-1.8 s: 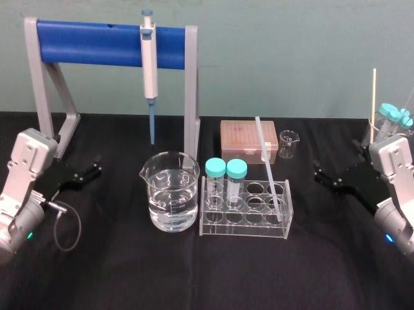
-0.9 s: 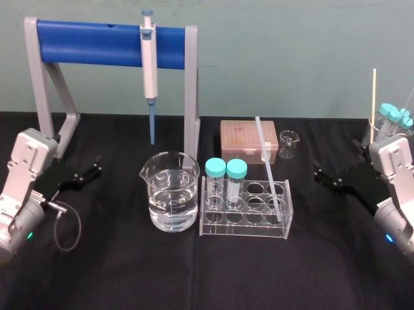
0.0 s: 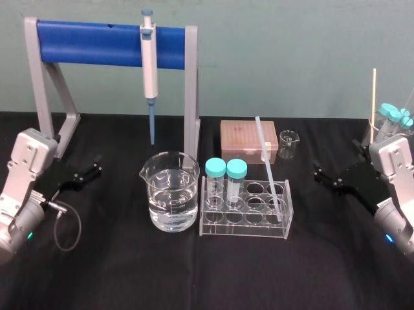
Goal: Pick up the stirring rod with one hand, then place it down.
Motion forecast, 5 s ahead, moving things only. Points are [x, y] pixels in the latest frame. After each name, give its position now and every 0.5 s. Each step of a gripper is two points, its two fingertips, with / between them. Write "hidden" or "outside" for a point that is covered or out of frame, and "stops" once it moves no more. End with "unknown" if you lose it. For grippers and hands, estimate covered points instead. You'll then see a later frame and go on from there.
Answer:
translucent white stirring rod: [268, 169] [268, 169] [268, 169] [268, 169] [268, 169] [268, 169] [268, 169] [268, 169] [270, 168] [267, 160] [271, 148]
robot's right gripper: [313, 160]/[349, 143] [314, 151]/[350, 138] [288, 126]/[320, 121] [254, 133]/[284, 123] [245, 142]/[275, 132] [242, 145]/[273, 135] [245, 144]/[270, 135] [252, 141]/[264, 137] [258, 141]/[261, 140] [255, 133]/[258, 132] [257, 125]/[260, 123]

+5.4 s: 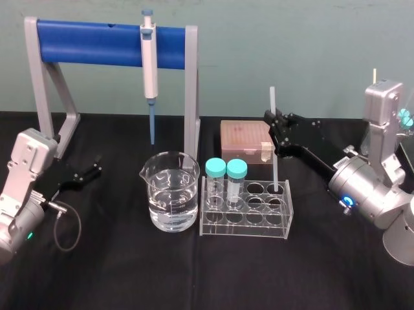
translucent white stirring rod: [274, 139] [289, 94] [293, 89] [297, 84] [301, 79] [299, 82] [299, 83] [298, 85] [297, 88] [296, 91] [292, 117]
robot's right gripper: [264, 112]/[267, 110] [283, 63]/[286, 62] [294, 42]/[298, 41] [295, 46]/[299, 44] [295, 48]/[299, 47] [293, 51]/[297, 50] [292, 54]/[295, 52] [292, 52]/[296, 51] [291, 54]/[295, 53] [291, 57]/[294, 56] [285, 91]/[288, 90]

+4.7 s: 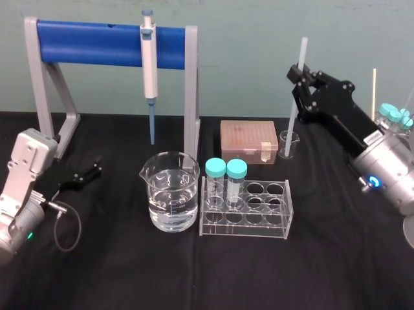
translucent white stirring rod: [296, 97] [290, 125] [286, 135] [282, 141] [279, 147] [276, 153] [274, 158] [274, 163] [272, 164] [270, 168] [270, 169]
robot's right gripper: [289, 69]/[293, 67] [283, 100]/[287, 98] [280, 107]/[283, 106] [276, 117]/[279, 115] [272, 121]/[275, 119] [268, 126]/[271, 125] [266, 132]/[269, 131] [265, 138]/[267, 137] [264, 139]/[268, 137] [256, 140]/[272, 133] [250, 143]/[279, 130]

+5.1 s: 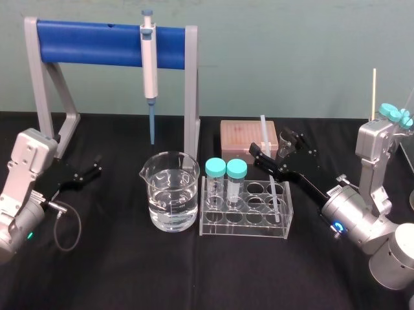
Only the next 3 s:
robot's right gripper: [250, 144]/[280, 130] [290, 109]/[326, 100] [305, 137]/[341, 131] stops

